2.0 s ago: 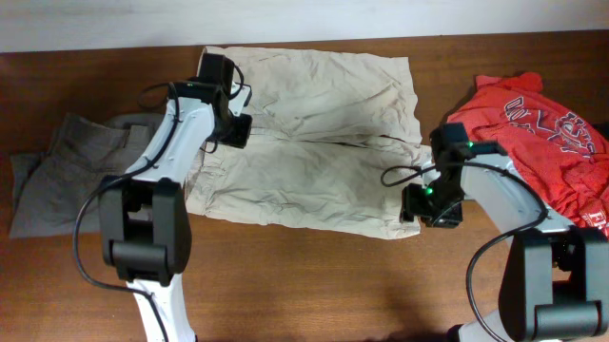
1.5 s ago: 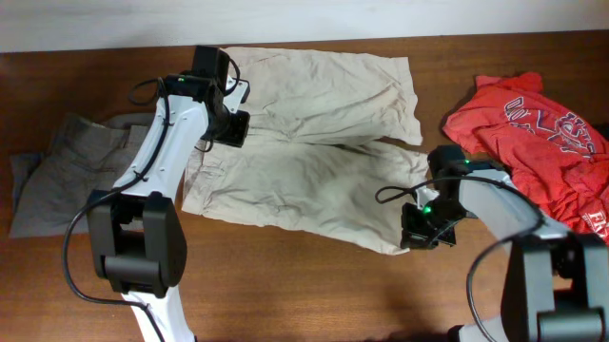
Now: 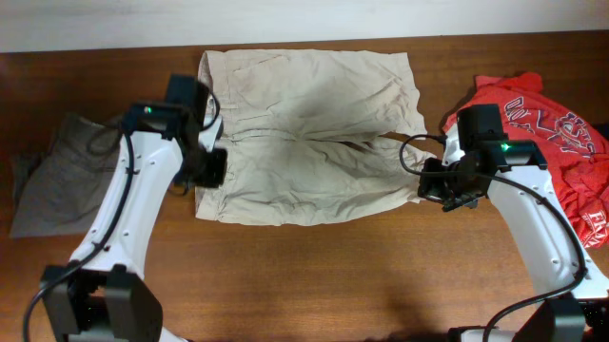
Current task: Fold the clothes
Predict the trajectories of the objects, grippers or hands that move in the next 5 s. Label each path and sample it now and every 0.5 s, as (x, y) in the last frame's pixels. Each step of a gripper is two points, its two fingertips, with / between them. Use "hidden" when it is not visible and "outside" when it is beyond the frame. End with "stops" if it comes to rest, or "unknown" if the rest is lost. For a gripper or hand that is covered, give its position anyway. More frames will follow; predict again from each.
beige shorts: (306, 136) (306, 136) (306, 136) (307, 135) (307, 134) (308, 132) (304, 144) (298, 159) (298, 160) (297, 158) (295, 156)
robot's left gripper: (202, 181)/(217, 182) (193, 221)/(228, 213) (203, 217)/(220, 213) (186, 219)/(221, 203) (195, 204)/(214, 192) (206, 202)/(206, 202) (195, 213)/(195, 213) (186, 159)/(186, 159) (200, 127)/(200, 127) (193, 113)/(216, 111) (272, 134)/(273, 135)
robot's right gripper: (424, 192)/(424, 192) (424, 192)/(424, 192) (424, 192)/(424, 193) (425, 194)/(425, 194) (426, 194)/(426, 194) (426, 198)/(426, 198) (432, 222)/(432, 222) (428, 149)/(428, 149) (407, 112)/(407, 112) (400, 126)/(417, 131) (365, 161)/(367, 161)

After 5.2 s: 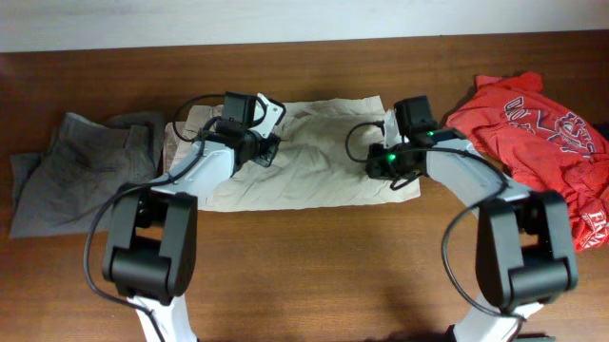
beige shorts: (293, 156) (314, 162) (335, 169) (335, 169) (335, 169) (338, 170) (332, 175) (317, 164) (317, 156) (337, 158) (345, 158)
robot's left gripper: (267, 139)/(267, 140) (218, 135)/(221, 135) (208, 127)/(234, 128) (191, 160)/(230, 150) (204, 173)/(236, 162) (228, 163)/(245, 158) (236, 171)/(237, 170) (212, 120)/(213, 120) (296, 128)/(298, 128) (341, 147)/(343, 147) (356, 151)/(383, 149)
robot's right gripper: (368, 170)/(370, 170) (395, 187)/(396, 187) (443, 195)/(452, 198) (432, 170)/(463, 180) (429, 171)/(459, 180) (429, 172)/(458, 181) (429, 173)/(458, 181) (420, 168)/(446, 176) (417, 168)/(443, 177) (417, 175)/(443, 183) (417, 177)/(443, 185)

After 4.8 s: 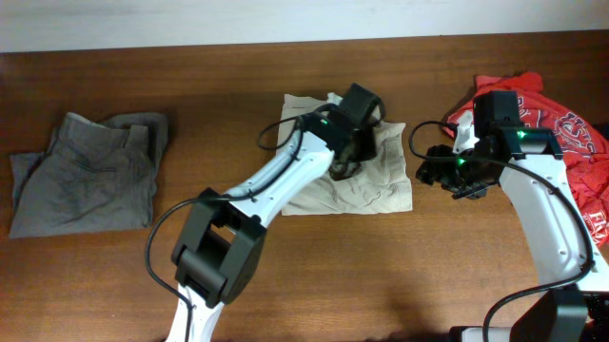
beige shorts: (345, 158) (345, 158) (344, 158) (344, 158) (353, 161) (375, 165) (375, 165) (377, 165) (381, 165) (330, 139) (185, 74)
robot's left gripper: (353, 150)/(368, 148) (366, 124)/(401, 123) (312, 107)/(312, 107) (293, 133)/(293, 133) (296, 140)/(296, 140) (276, 135)/(291, 135) (293, 152)/(324, 145) (317, 166)/(344, 157) (342, 170)/(344, 170) (306, 134)/(308, 134) (167, 67)/(169, 66)
robot's right gripper: (417, 175)/(443, 184) (419, 178)/(444, 186) (391, 159)/(400, 159) (345, 158)/(346, 158) (394, 175)/(394, 175) (400, 166)/(404, 167) (404, 160)/(421, 161) (404, 160)/(421, 162) (404, 161)/(421, 162) (406, 167)/(424, 168) (407, 167)/(424, 168)

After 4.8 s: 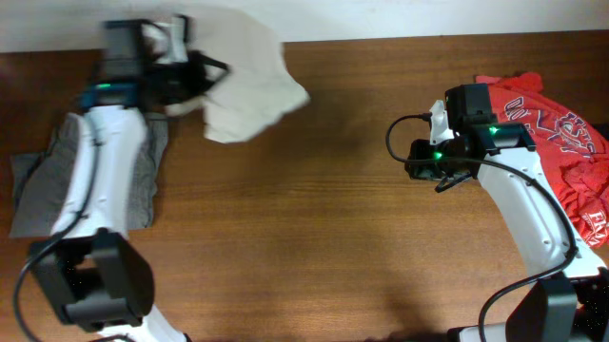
beige shorts: (233, 75) (112, 72) (114, 90) (112, 98) (89, 73) (84, 71) (90, 85) (105, 111) (80, 146) (83, 174) (89, 191)
folded grey shorts: (90, 177) (90, 177) (90, 177) (90, 177) (90, 177) (91, 177) (92, 177) (88, 189) (76, 208) (74, 218) (75, 224)
robot's left gripper: (225, 70)/(227, 69) (90, 56)/(92, 54) (91, 55)/(93, 54) (86, 78)/(88, 77) (56, 39)/(58, 38) (44, 25)/(47, 24) (51, 40)/(54, 38) (91, 121)/(92, 118) (44, 134)/(45, 130) (52, 174)/(54, 170) (75, 260)/(75, 256)
robot's right gripper: (407, 167)/(424, 168) (407, 167)/(424, 168) (408, 174)/(425, 176) (409, 174)/(426, 176) (410, 179)/(427, 181) (410, 184)/(428, 186) stops

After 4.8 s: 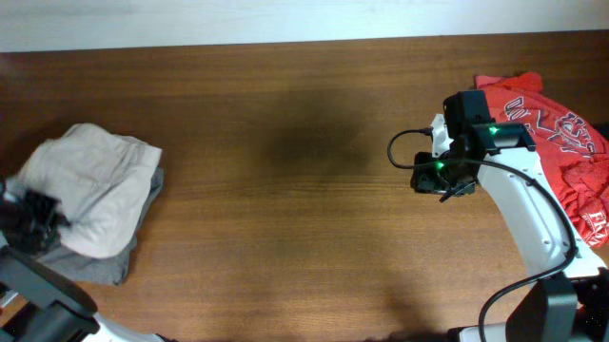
beige shorts: (90, 189) (87, 195) (84, 201) (82, 206) (82, 205) (83, 181) (105, 161) (113, 157) stops
folded grey shorts: (74, 223) (75, 226) (76, 229) (76, 231) (77, 229) (80, 206) (98, 185) (102, 181) stops
robot's left gripper: (63, 224)/(65, 220) (77, 260)/(77, 255) (51, 248)/(62, 207) (29, 202)/(32, 198) (81, 208)/(81, 208) (88, 187)/(88, 187) (116, 158)/(116, 158) (113, 161)/(127, 148) (114, 90)/(141, 87) (155, 102)/(216, 131) (158, 111)/(218, 138)
robot's right gripper: (412, 184)/(430, 186) (414, 183)/(432, 185) (414, 183)/(433, 185) (412, 182)/(433, 184) (413, 185)/(434, 187) (413, 185)/(434, 186) (413, 185)/(434, 186) (413, 185)/(434, 187) (416, 164)/(438, 166) (433, 155)/(489, 153) (428, 151)/(482, 150)

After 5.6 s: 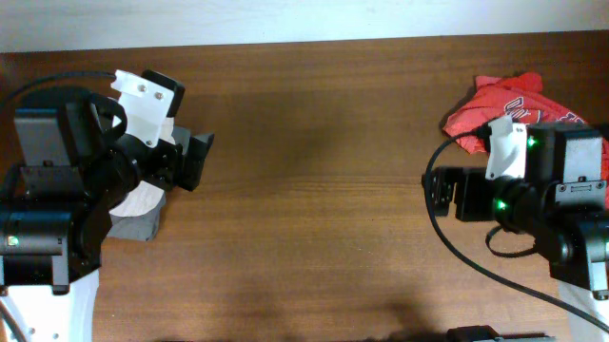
robot's right gripper: (424, 176)/(476, 176) (437, 158)/(495, 150) (490, 207)/(565, 201) (478, 209)/(549, 201) (478, 209)/(549, 201) (478, 209)/(549, 201) (478, 210)/(549, 203) (458, 214)/(521, 210) (432, 243)/(484, 237) (426, 246)/(475, 241) (424, 247)/(473, 242)

